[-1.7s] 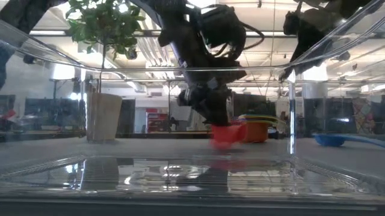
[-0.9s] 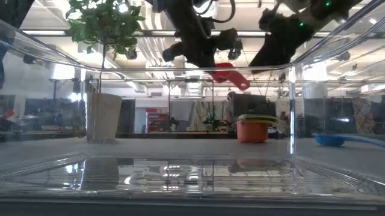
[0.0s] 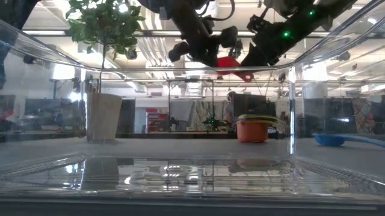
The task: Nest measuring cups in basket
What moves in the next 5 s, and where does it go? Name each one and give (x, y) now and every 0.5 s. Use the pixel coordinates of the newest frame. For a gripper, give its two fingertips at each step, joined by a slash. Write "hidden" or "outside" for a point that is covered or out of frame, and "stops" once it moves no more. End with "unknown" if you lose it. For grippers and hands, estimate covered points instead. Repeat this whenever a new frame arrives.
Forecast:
red measuring cup: (232, 67) (232, 63) (231, 61) (230, 61) (229, 61) (228, 60) (230, 59) (239, 59) (256, 65) (255, 83) (255, 101)
robot's left gripper: (216, 67)/(216, 67) (219, 62)/(219, 62) (218, 63)/(218, 63) (216, 64)/(216, 64) (215, 65)/(215, 65) (215, 65)/(215, 65) (216, 66)/(218, 65) (217, 68)/(224, 65) (220, 53)/(229, 51) (224, 42)/(232, 38) (209, 33)/(215, 26)
robot's right gripper: (236, 74)/(241, 75) (233, 76)/(241, 73) (236, 73)/(246, 66) (233, 67)/(243, 60) (229, 75)/(238, 65) (232, 71)/(235, 67) (233, 72)/(234, 70) (245, 68)/(245, 68) (270, 70)/(270, 70) (268, 88)/(268, 88) (266, 103)/(266, 103)

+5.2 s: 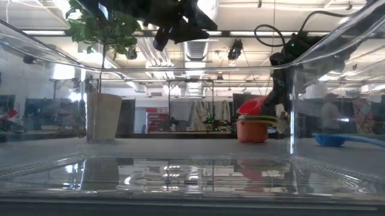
red measuring cup: (255, 108) (255, 112) (254, 116) stops
blue measuring cup: (339, 140) (339, 140) (339, 140) (339, 140) (339, 140) (330, 132) (296, 110) (263, 100) (259, 111) (258, 116) (257, 115)
robot's left gripper: (209, 34)/(215, 27) (210, 33)/(216, 26) (206, 31)/(212, 24) (179, 13)/(182, 3) (173, 13)/(174, 2) (162, 14)/(163, 3) (141, 23)/(141, 13) (142, 24)/(142, 14) (142, 28)/(142, 19) stops
robot's right gripper: (264, 105)/(264, 105) (269, 101)/(274, 110) (304, 101)/(308, 107) (342, 118)/(346, 121) (338, 132)/(343, 134) (333, 141)/(334, 141) (285, 101)/(285, 101) (258, 107)/(258, 107) (249, 106)/(249, 107) (268, 108)/(270, 113) (268, 114)/(272, 122)

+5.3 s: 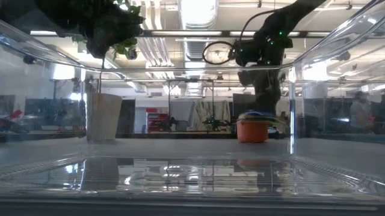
blue measuring cup: (257, 115) (258, 115) (261, 116) (275, 120) (296, 132) (302, 139) (302, 139) (302, 139) (298, 134) (287, 121) (276, 109)
robot's right gripper: (260, 109)/(266, 117) (259, 112)/(268, 117) (258, 112)/(267, 117) (260, 115)/(272, 117) (257, 92)/(267, 97) (297, 94)/(310, 98) (314, 125)/(332, 125) (311, 133)/(326, 135) (313, 134)/(315, 135) (324, 130)/(324, 130) (293, 91)/(293, 91)

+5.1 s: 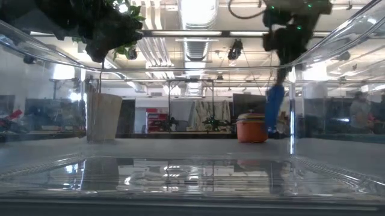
blue measuring cup: (274, 106) (266, 100) (258, 94) (255, 112) (251, 116) stops
robot's left gripper: (142, 34)/(141, 25) (141, 37)/(141, 28) (141, 38)/(141, 29) (141, 39)/(141, 30) (141, 40)/(141, 31) (141, 42)/(141, 32) (141, 48)/(142, 39) (146, 56)/(147, 47) stops
robot's right gripper: (281, 84)/(281, 84) (267, 90)/(267, 90) (258, 70)/(258, 70) (257, 97)/(257, 97) (254, 112)/(254, 112) (245, 99)/(246, 102) (238, 84)/(240, 89) (234, 84)/(235, 89) (231, 99)/(230, 103) (222, 108)/(222, 110) (231, 117)/(232, 119)

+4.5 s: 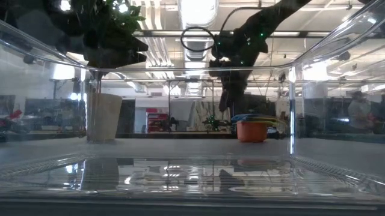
blue measuring cup: (248, 118) (248, 118) (254, 117) stops
robot's right gripper: (222, 108)/(222, 110) (231, 117)/(232, 119) (258, 113)/(257, 116) (263, 90)/(264, 92) (272, 103)/(274, 103) (267, 112)/(272, 108) (262, 110)/(270, 108) (269, 119)/(273, 114) (274, 119)/(275, 117) (274, 115)/(273, 116) (274, 105)/(272, 112)

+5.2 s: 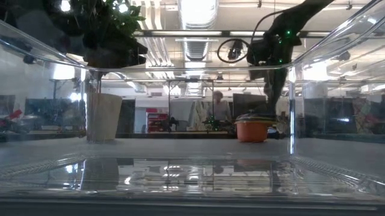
red measuring cup: (253, 122) (253, 122) (253, 122) (251, 122) (248, 121) (247, 120) (246, 119) (244, 117) (239, 113) (233, 108) (228, 78)
blue measuring cup: (254, 117) (254, 117) (254, 117) (252, 117) (250, 116) (248, 115) (247, 113) (245, 112) (241, 107) (236, 103) (231, 73)
orange measuring cup: (253, 131) (253, 131) (253, 131) (250, 131) (248, 131) (246, 129) (245, 128) (244, 126) (239, 122) (233, 117) (227, 86)
yellow measuring cup: (254, 127) (254, 127) (254, 127) (251, 127) (248, 127) (247, 125) (246, 124) (244, 122) (239, 118) (233, 114) (228, 83)
green measuring cup: (254, 124) (254, 124) (254, 124) (251, 124) (248, 124) (247, 122) (246, 121) (244, 119) (239, 115) (233, 111) (228, 80)
robot's left gripper: (146, 59)/(146, 50) (146, 58)/(146, 49) (146, 58)/(146, 49) (146, 58)/(146, 49) (146, 58)/(146, 49) (146, 58)/(146, 49) (145, 50)/(145, 40) (145, 50)/(145, 40) (144, 43)/(143, 33) (143, 41)/(143, 32) (125, 42)/(122, 31)
robot's right gripper: (273, 105)/(270, 111) (272, 116)/(271, 125) (270, 119)/(268, 122) (272, 130)/(271, 129) (272, 129)/(272, 129) (272, 129)/(271, 129) (269, 120)/(268, 120) (268, 119)/(267, 119) (265, 120)/(264, 120) (258, 120)/(257, 121) (255, 86)/(254, 88)

